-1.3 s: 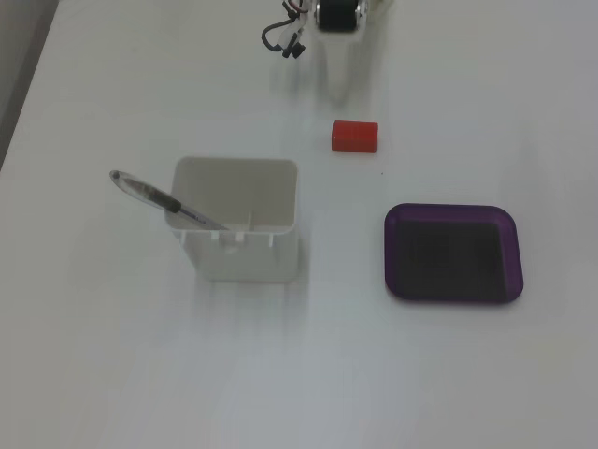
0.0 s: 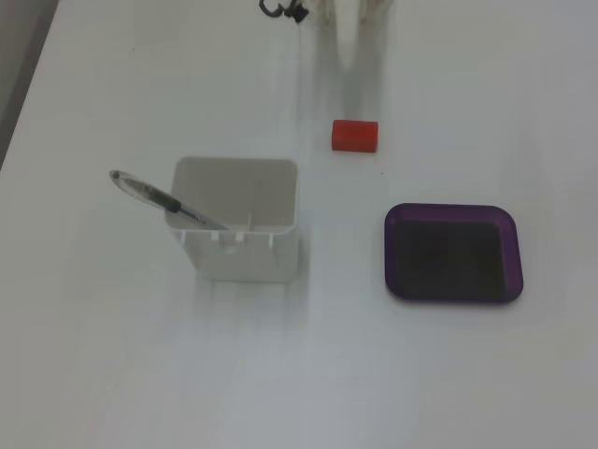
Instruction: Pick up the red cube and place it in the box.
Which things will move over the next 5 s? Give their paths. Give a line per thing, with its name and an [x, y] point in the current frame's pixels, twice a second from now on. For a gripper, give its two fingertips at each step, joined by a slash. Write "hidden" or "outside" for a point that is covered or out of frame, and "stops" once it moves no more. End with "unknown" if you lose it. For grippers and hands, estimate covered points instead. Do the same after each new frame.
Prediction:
red cube: [355, 136] [355, 136] [354, 136] [354, 137] [374, 112] [458, 111] [512, 150] [483, 213] [458, 225] [452, 231] [449, 235]
gripper: [349, 72]/[350, 74] [348, 90]/[350, 118] [348, 121]/[349, 152] [346, 130]/[346, 157] [355, 128]/[355, 134] [503, 69]/[511, 71] [515, 172]/[520, 176] [452, 225]/[454, 231] [447, 226]/[448, 233] [445, 224]/[448, 239] [466, 174]/[478, 194]

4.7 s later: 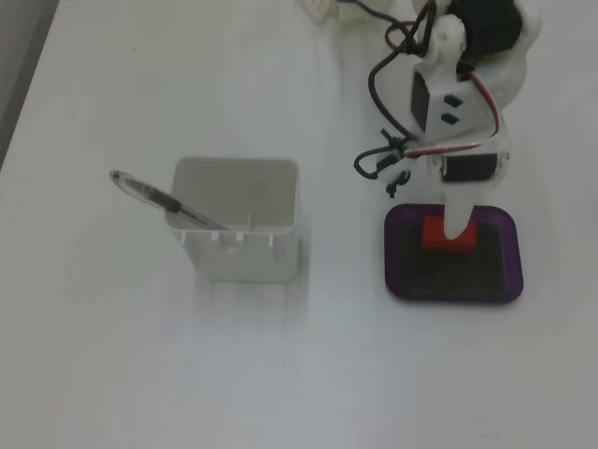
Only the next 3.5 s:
gripper: [448, 210]/[454, 229] [467, 128]/[482, 144] [382, 40]/[389, 53] [352, 65]/[354, 71] [338, 96]/[338, 102] [338, 92]/[338, 93] stops

